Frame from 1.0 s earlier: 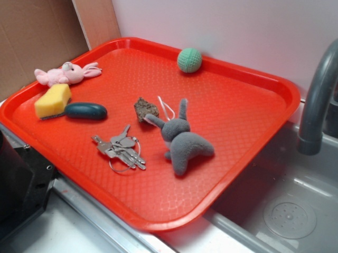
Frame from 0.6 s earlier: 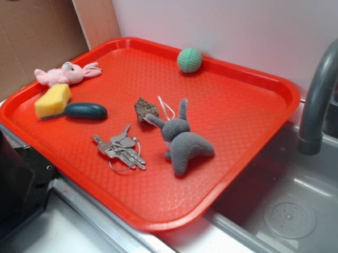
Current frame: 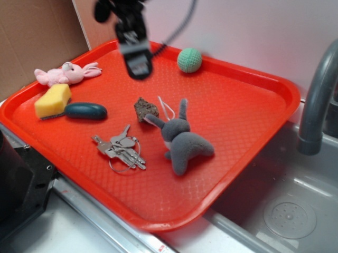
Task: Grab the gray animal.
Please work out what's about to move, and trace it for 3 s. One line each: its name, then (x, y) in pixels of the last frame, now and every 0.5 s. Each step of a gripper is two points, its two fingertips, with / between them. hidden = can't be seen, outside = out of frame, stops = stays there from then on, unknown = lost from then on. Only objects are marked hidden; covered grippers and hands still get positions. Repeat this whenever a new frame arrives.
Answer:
gray plush rabbit: (182, 140) (182, 140) (182, 140) (181, 139) (176, 132) (170, 125) (108, 66)
robot's right gripper: (141, 43)/(148, 68) (184, 77)/(175, 107) (185, 77)/(175, 107) (197, 104)/(175, 140) (208, 139)/(184, 170) (202, 141)/(186, 164) (130, 72)/(130, 95)

